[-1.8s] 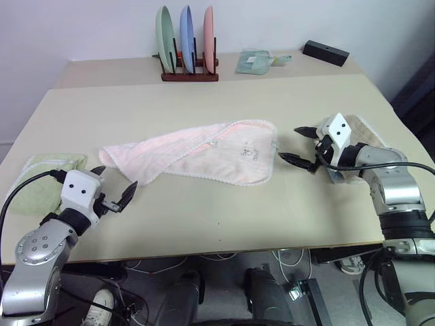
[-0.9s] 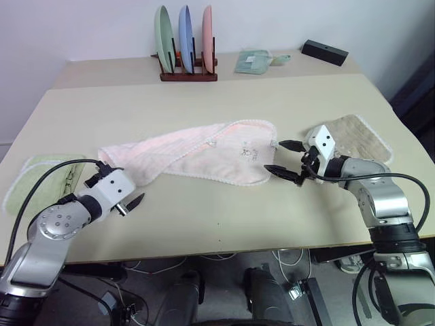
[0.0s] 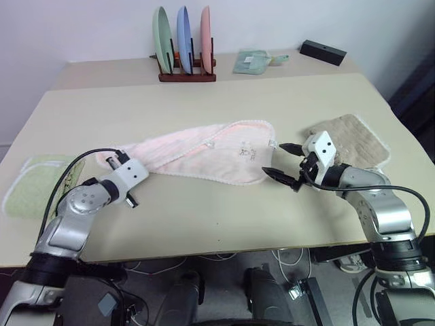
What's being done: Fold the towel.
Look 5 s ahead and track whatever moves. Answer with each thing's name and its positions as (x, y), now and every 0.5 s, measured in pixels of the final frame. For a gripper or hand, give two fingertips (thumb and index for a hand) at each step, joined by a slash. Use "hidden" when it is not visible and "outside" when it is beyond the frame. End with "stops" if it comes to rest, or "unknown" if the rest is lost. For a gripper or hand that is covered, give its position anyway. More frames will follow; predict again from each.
pink towel: (198, 153) (187, 168) (183, 172) (178, 177) (173, 182) (168, 185) (168, 186) (170, 186) (172, 186) (176, 186) (177, 187)
left gripper: (138, 175)/(141, 179) (125, 199)/(130, 203) (126, 202)/(138, 217) (122, 214)/(133, 226) (117, 227)/(124, 235) (112, 238)/(118, 242) (112, 238)/(118, 242) (121, 223)/(126, 227) (127, 220)/(132, 223) (130, 219)/(135, 223) (133, 214)/(138, 218)
right gripper: (279, 145)/(262, 168) (269, 124)/(255, 149) (257, 124)/(245, 149) (249, 127)/(238, 147) (242, 130)/(232, 145) (232, 134)/(226, 143) (234, 135)/(231, 139) (244, 136)/(234, 146) (243, 148)/(237, 155) (254, 165)/(250, 171) (267, 145)/(259, 156)
person's hand: outside outside outside outside outside (413, 109)/(405, 112) (399, 104)/(392, 107) (396, 103)/(390, 105) (405, 101)/(399, 105) (413, 99)/(407, 103) (406, 99)/(400, 102)

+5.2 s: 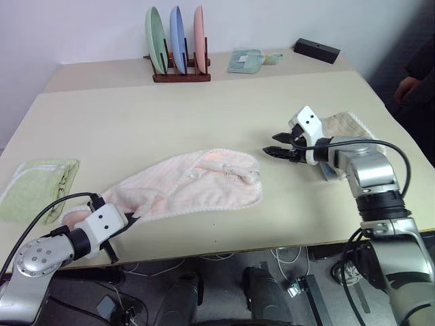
pink towel: (178, 187) (179, 187) (203, 182) (170, 52) (195, 153) (200, 174) (200, 170) stops
left gripper: (135, 213)/(140, 217) (137, 215)/(142, 218) (132, 177)/(134, 179) (54, 18)/(58, 20) (93, 171)/(97, 173) (106, 186)/(110, 188) (117, 160)/(119, 162) (88, 151)/(119, 162) (95, 130)/(128, 141) (175, 156)/(197, 180) (130, 144)/(158, 159)
right gripper: (272, 137)/(262, 149) (251, 153)/(243, 164) (266, 134)/(264, 137) (287, 20)/(283, 27) (298, 151)/(295, 157) (292, 166)/(289, 172) (278, 148)/(275, 153) (286, 128)/(273, 153) (306, 153)/(285, 165) (294, 191)/(272, 190) (288, 188)/(267, 188)

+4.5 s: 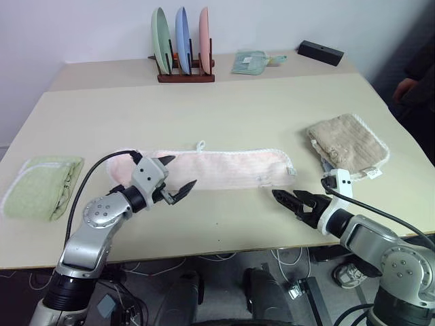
pink towel: (200, 169) (198, 169) (196, 169) (196, 169) (196, 168) (197, 168) (198, 168) (198, 167) (196, 167) (219, 165) (211, 166)
left gripper: (175, 156)/(197, 180) (130, 144)/(158, 159) (85, 132)/(120, 137) (73, 136)/(108, 141) (77, 144)/(110, 149) (134, 153)/(161, 167) (190, 162)/(213, 185) (190, 161)/(212, 185) (190, 160)/(212, 183) stops
right gripper: (294, 191)/(272, 190) (288, 188)/(267, 188) (283, 185)/(262, 186) (282, 186)/(261, 187) (281, 187)/(260, 190) (282, 179)/(268, 175) (283, 170)/(275, 160) (284, 172)/(278, 164) (281, 168)/(277, 162) (304, 152)/(301, 147) (241, 157)/(238, 160)

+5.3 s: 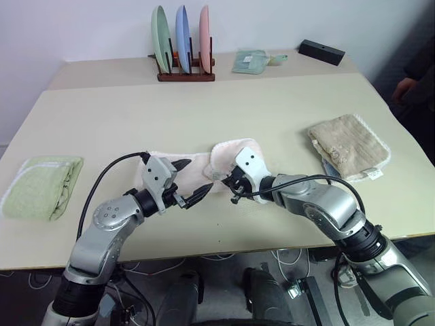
pink towel: (204, 169) (203, 170) (202, 171) (202, 170) (204, 170) (187, 166) (182, 166) (182, 167) (181, 168) stops
left gripper: (192, 160)/(213, 183) (161, 152)/(186, 171) (151, 176)/(178, 189) (139, 199)/(165, 196) (146, 181)/(155, 172) (126, 168)/(128, 161) (163, 168)/(166, 165) (192, 172)/(203, 179) (161, 160)/(177, 169) (157, 157)/(162, 159) (134, 162)/(150, 162)
right gripper: (224, 178)/(222, 181) (243, 158)/(230, 182) (228, 167)/(223, 173) (233, 137)/(222, 164) (225, 143)/(215, 176) (228, 148)/(218, 182) (233, 150)/(223, 183) (237, 153)/(226, 185) (229, 151)/(221, 171) (204, 164)/(201, 169) (211, 162)/(203, 178)

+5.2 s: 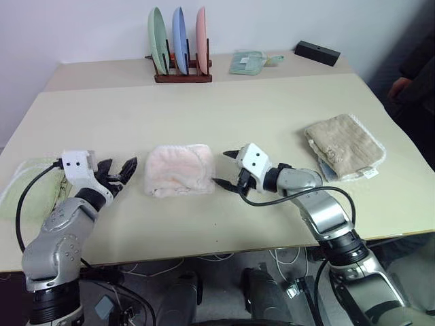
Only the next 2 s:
pink towel: (179, 170) (190, 170) (195, 166) (29, 155) (34, 178)
left gripper: (112, 160)/(136, 158) (157, 177)/(168, 170) (175, 173)/(178, 168) (16, 167)/(14, 162) (20, 195)/(15, 189)
right gripper: (222, 153)/(211, 179) (221, 152)/(209, 183) (220, 151)/(208, 185) (222, 156)/(211, 190) (224, 160)/(214, 193)
person's hand: (397, 98)/(391, 101) (398, 100)/(392, 103) (397, 98)/(391, 102) (412, 105)/(405, 108) outside

